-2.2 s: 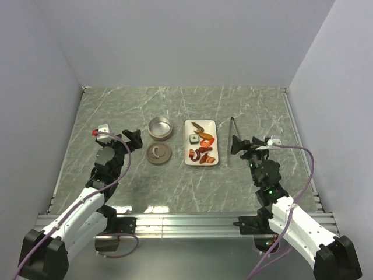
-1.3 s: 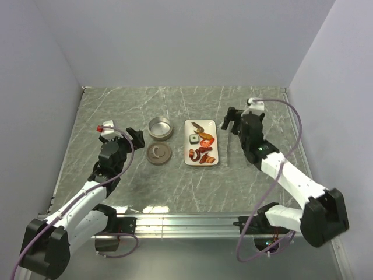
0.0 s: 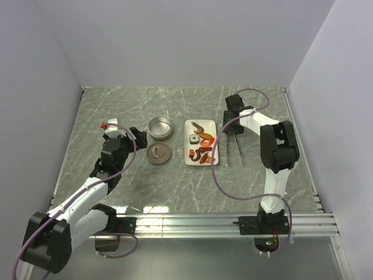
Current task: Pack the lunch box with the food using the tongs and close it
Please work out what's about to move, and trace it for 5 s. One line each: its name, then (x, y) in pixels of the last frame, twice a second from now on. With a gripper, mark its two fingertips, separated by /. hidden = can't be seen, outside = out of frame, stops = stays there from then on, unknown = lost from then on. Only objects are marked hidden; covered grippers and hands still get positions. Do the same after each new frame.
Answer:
metal tongs: (233, 142) (234, 142) (232, 131) (225, 127) (212, 125) (200, 124) (195, 121) (187, 115) (171, 110) (164, 109) (166, 108)
sushi roll: (194, 139) (194, 139) (194, 139) (194, 139) (194, 139) (194, 139) (192, 137) (185, 130) (169, 126) (164, 128) (163, 129)
robot's right gripper: (227, 133)/(236, 133) (230, 135)/(238, 135) (231, 125)/(240, 126) (226, 118)/(236, 118) (204, 120)/(213, 119) (196, 116)/(205, 115) (194, 115)/(200, 114) (185, 109)/(191, 107) (166, 103)/(172, 101) (157, 101)/(163, 99) (154, 102)/(163, 98)

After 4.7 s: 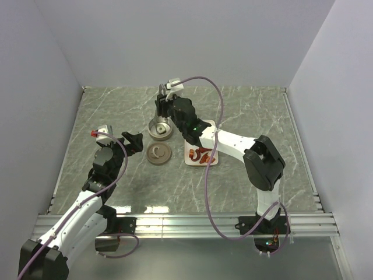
metal tongs: (161, 109) (171, 107) (195, 116) (195, 130) (194, 132) (184, 116) (170, 105) (163, 103) (164, 103) (179, 107) (193, 122)
striped pork belly piece: (191, 153) (191, 153) (191, 153) (191, 153) (192, 153) (182, 137) (170, 125) hidden (167, 124) stops
robot's right gripper: (155, 101)/(164, 98) (160, 104)/(169, 101) (191, 110)/(200, 109) (192, 125)/(199, 125) (192, 127)/(197, 127) (185, 111)/(190, 111) (163, 100)/(168, 99) (156, 97)/(161, 95) (157, 96)/(166, 93) (174, 103)/(183, 101) (190, 115)/(199, 114)

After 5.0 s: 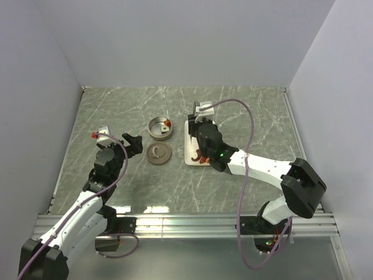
metal tongs: (195, 123) (197, 133) (197, 137) (197, 137) (196, 135) (189, 129) (171, 113) (160, 106) (157, 105) (160, 105) (172, 106)
curved octopus tentacle: (196, 156) (196, 156) (196, 156) (197, 155) (198, 154) hidden (166, 128) (164, 127) (161, 127) (157, 128) (156, 128)
robot's right gripper: (191, 117)/(200, 115) (193, 127)/(202, 126) (192, 130)/(200, 129) (194, 129)/(202, 128) (191, 131)/(200, 130) (193, 132)/(198, 131) (174, 106)/(178, 105) (156, 105)/(160, 104) (153, 96)/(157, 94) (151, 101)/(159, 99) (165, 106)/(172, 104)

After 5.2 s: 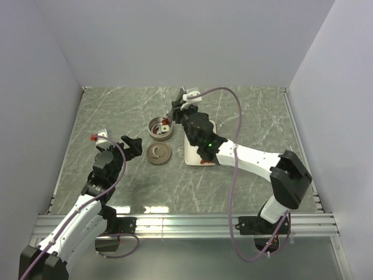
metal tongs: (177, 106) (198, 121) (204, 130) (205, 134) (204, 132) (202, 127) (192, 118) (172, 110) (156, 106) (157, 108) (170, 110)
dark red sausage: hidden (205, 149) (205, 149) (205, 149) (205, 148) (205, 145) (196, 137) (177, 129) (160, 125) (157, 130) (156, 131)
robot's right gripper: (173, 101)/(180, 99) (195, 118)/(202, 117) (201, 122)/(209, 121) (201, 130)/(210, 129) (202, 129)/(208, 127) (199, 127)/(203, 125) (189, 114)/(193, 112) (162, 106)/(166, 104) (150, 102)/(154, 100) (148, 105)/(155, 101) (164, 109)/(172, 105)

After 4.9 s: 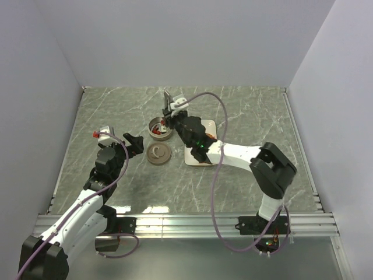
metal tongs: (167, 110) (190, 120) (202, 130) (207, 138) (203, 138) (206, 138) (201, 136) (196, 135) (186, 109) (166, 103) (163, 101)
reddish-brown chicken wing: hidden (203, 159) hidden hidden hidden hidden hidden hidden hidden hidden (165, 124)
robot's right gripper: (162, 109)/(170, 105) (186, 116)/(194, 113) (198, 129)/(207, 129) (204, 135)/(212, 136) (199, 134)/(208, 134) (202, 133)/(212, 135) (193, 133)/(201, 133) (194, 132)/(199, 132) (182, 105)/(187, 104) (163, 102)/(167, 101) (160, 99)/(164, 98)

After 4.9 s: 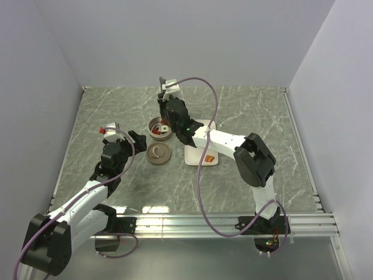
metal tongs: (163, 101) (162, 104) (176, 106) (199, 108) (205, 115) (211, 123) (210, 125) (211, 123) (204, 116) (179, 113) (163, 107)
reddish-brown chicken wing: (166, 123) (161, 130) stops
golden fried shrimp: hidden hidden hidden (205, 135) (205, 135) (205, 135) (205, 135) (207, 134) (203, 127) (174, 121) (160, 119)
robot's right gripper: (161, 99)/(164, 98) (157, 101)/(166, 99) (174, 104)/(183, 102) (198, 105)/(208, 103) (203, 115)/(212, 113) (209, 118)/(220, 117) (206, 124)/(216, 122) (209, 121)/(213, 120) (201, 115)/(205, 114) (173, 113)/(177, 112) (157, 109)/(161, 108)

